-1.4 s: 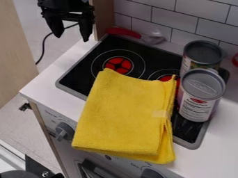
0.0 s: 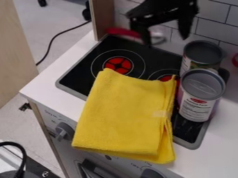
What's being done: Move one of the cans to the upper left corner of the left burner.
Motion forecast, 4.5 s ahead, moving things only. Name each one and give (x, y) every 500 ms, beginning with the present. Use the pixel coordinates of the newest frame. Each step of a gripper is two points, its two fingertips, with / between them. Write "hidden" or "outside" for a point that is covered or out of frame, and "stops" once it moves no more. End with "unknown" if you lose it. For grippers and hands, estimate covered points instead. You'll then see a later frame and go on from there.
can with green and yellow label: (201, 64) (201, 64) (201, 64) (201, 64) (197, 62) (188, 58) (178, 55) (158, 53) (137, 52) (116, 48)
black robot gripper: (148, 45)/(184, 39) (192, 51)/(218, 44) (222, 62)/(237, 51) (231, 79)/(237, 61) (222, 84)/(233, 64) (206, 76)/(222, 56) (190, 69)/(211, 48) (168, 68)/(188, 49) (146, 68)/(165, 49) (121, 61)/(142, 45)

